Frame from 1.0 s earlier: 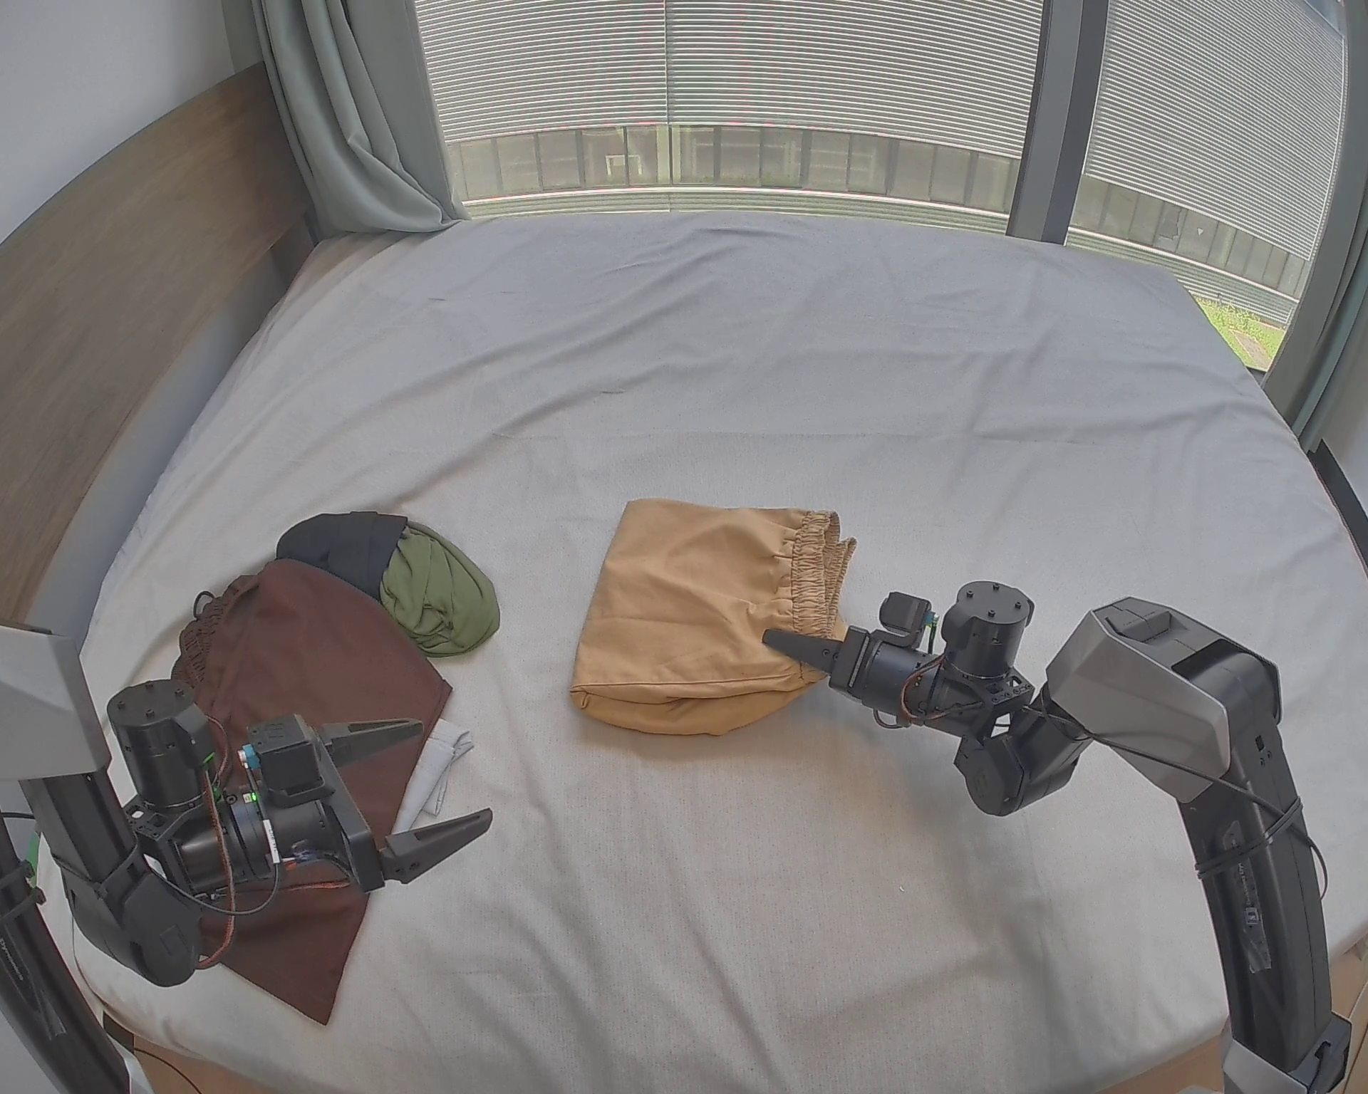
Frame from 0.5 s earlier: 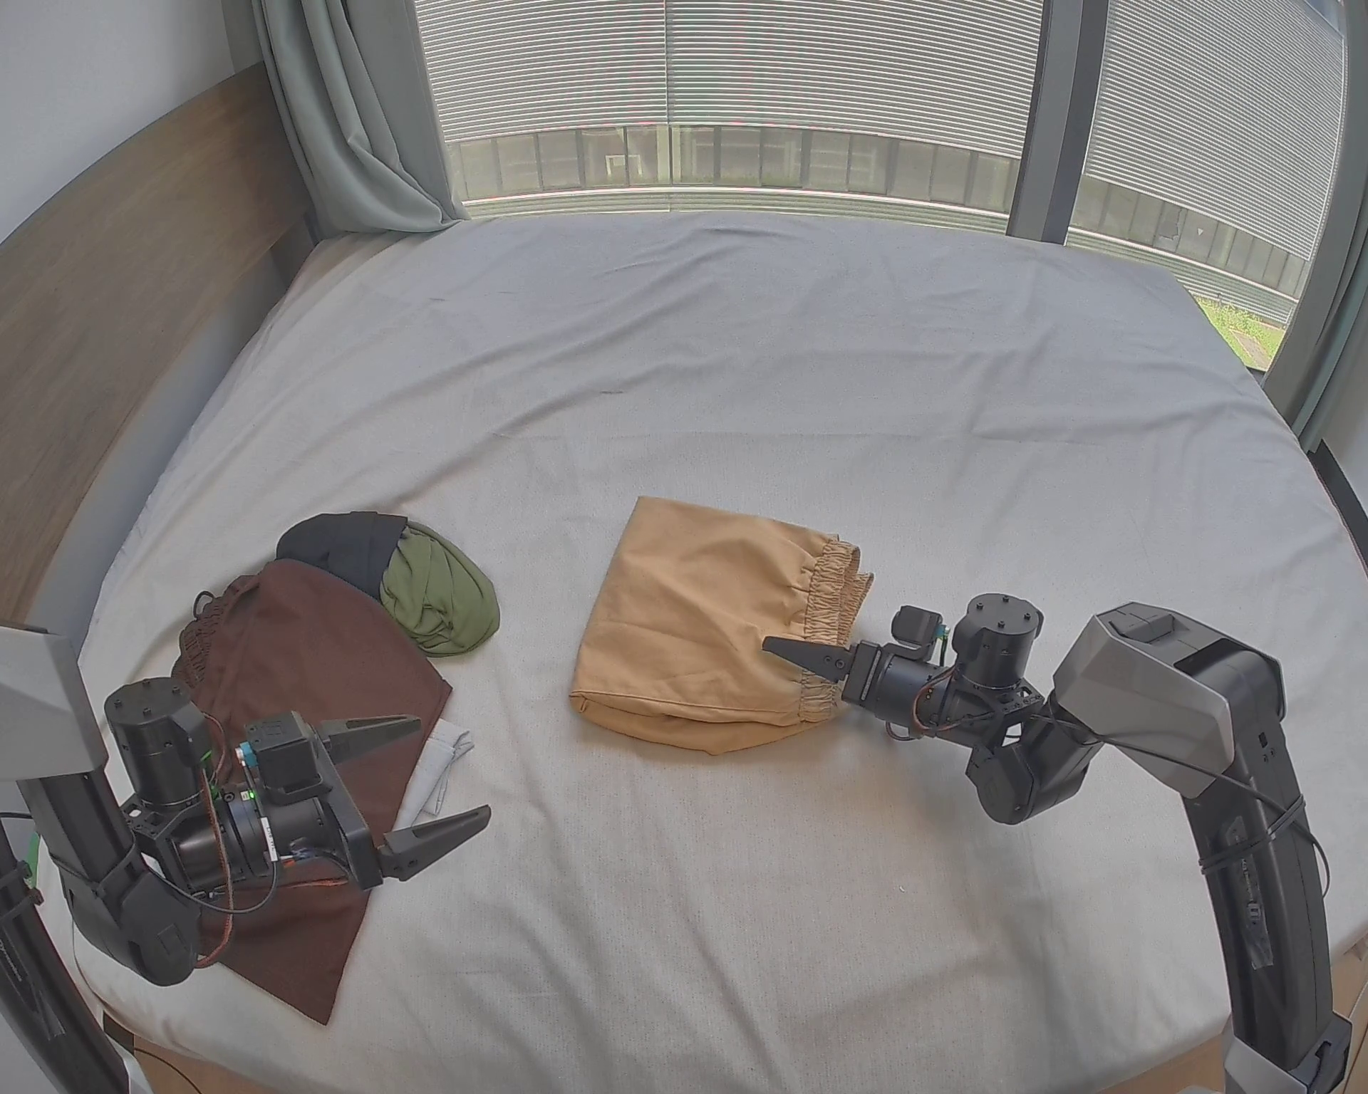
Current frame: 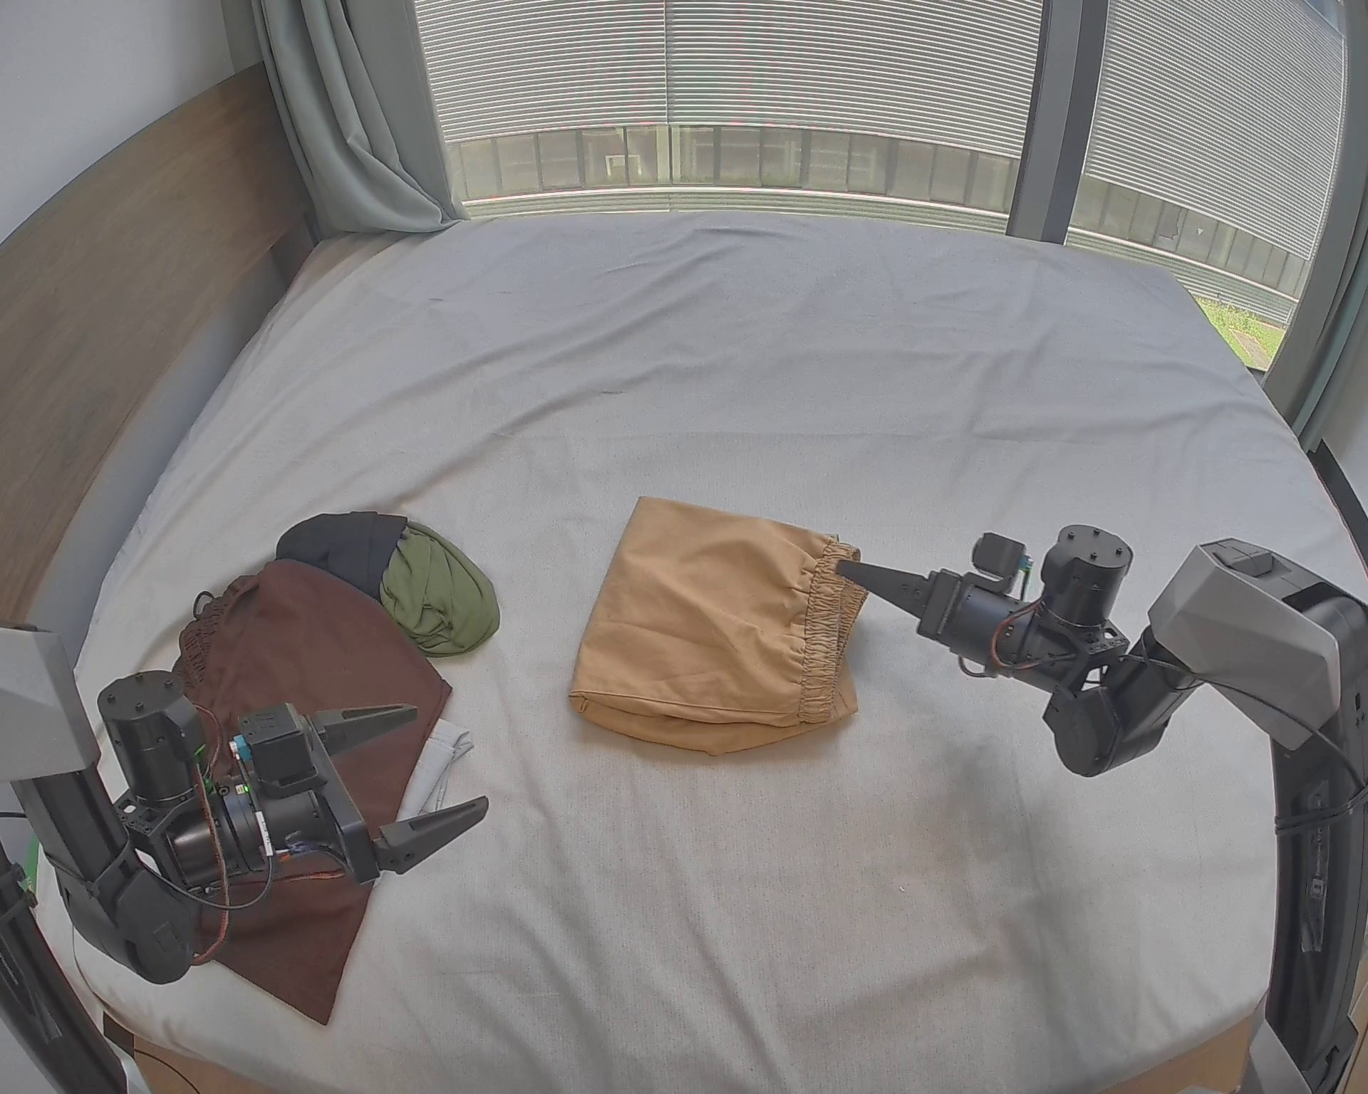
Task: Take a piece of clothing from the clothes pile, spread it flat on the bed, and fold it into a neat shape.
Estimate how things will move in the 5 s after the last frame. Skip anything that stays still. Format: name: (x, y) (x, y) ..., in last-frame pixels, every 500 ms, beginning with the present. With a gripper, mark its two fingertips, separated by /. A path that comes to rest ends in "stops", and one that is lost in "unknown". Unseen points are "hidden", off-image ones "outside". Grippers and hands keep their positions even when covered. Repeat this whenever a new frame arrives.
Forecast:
robot's left gripper: (417, 716)/(483, 805) (418, 718)/(483, 807) (418, 721)/(483, 809) (419, 724)/(485, 811) (419, 723)/(485, 811) (425, 726)/(491, 819) (447, 751)/(512, 858) (452, 757)/(519, 880) (433, 739)/(507, 893) (373, 732)/(453, 919) (271, 760)/(360, 965)
robot's right gripper: (837, 564)/(869, 581) (773, 529)/(807, 541) (781, 546)/(815, 558) (793, 592)/(827, 602) (794, 582)/(829, 593) (826, 571)/(867, 576) (898, 630)/(964, 605) (962, 646)/(1035, 609) (1052, 630)/(1122, 591) (1154, 609)/(1214, 563) (1298, 618)/(1343, 562)

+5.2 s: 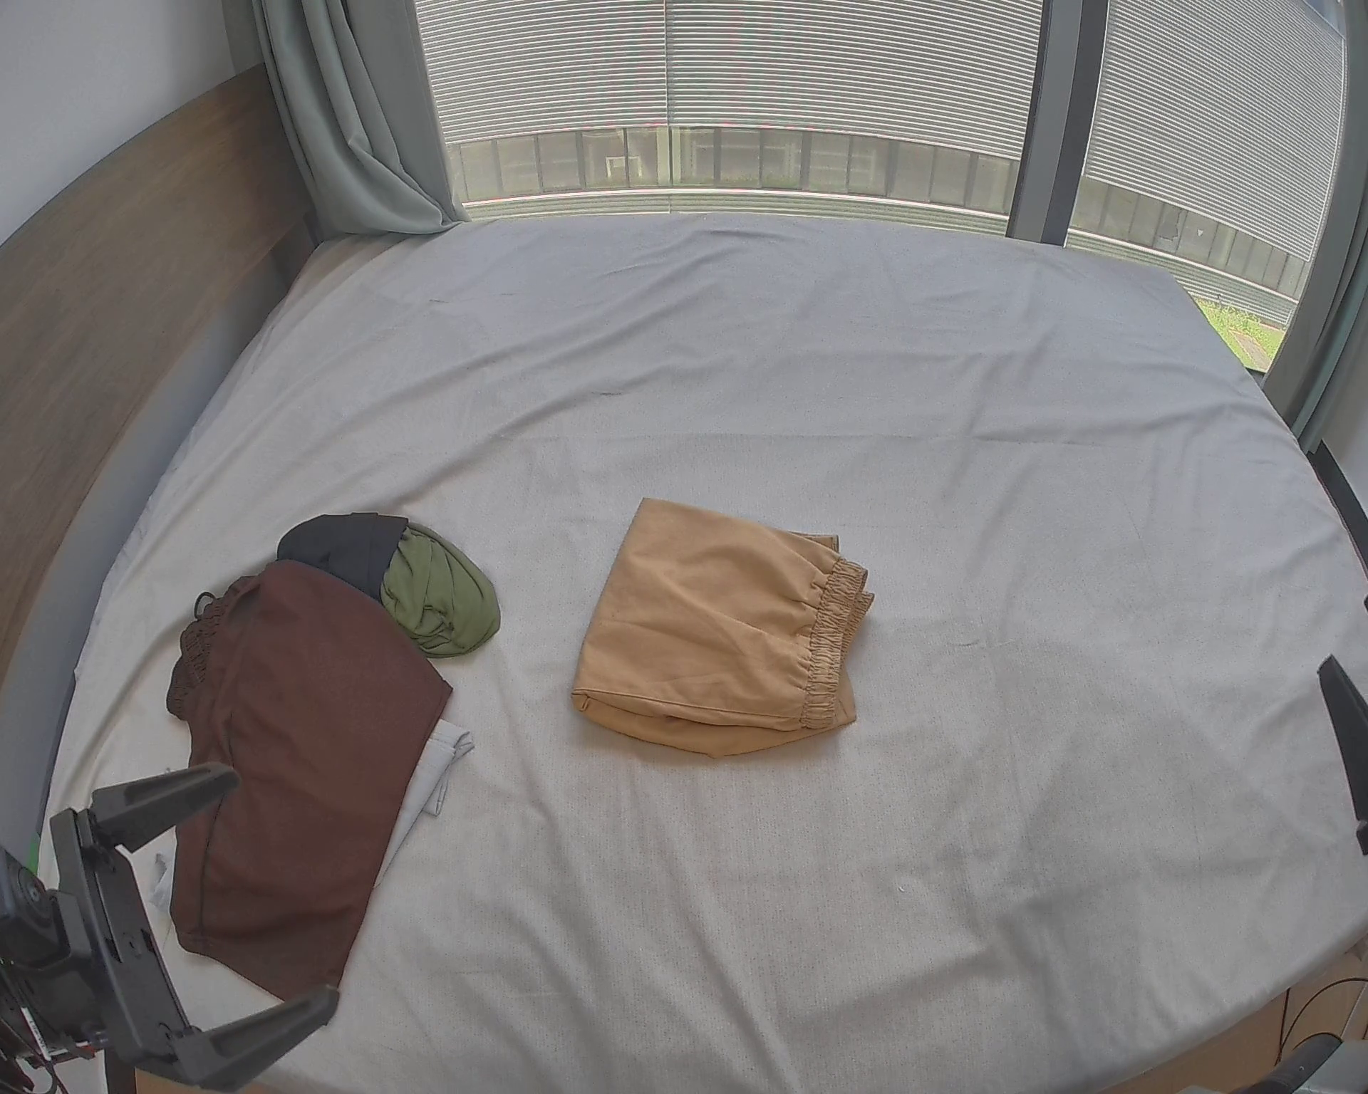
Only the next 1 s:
robot's left gripper: (230, 780)/(323, 987) (152, 868)/(250, 1065) (129, 924)/(238, 1050)
robot's right gripper: (1332, 661)/outside (1341, 836)/outside (1296, 905)/(1365, 850)

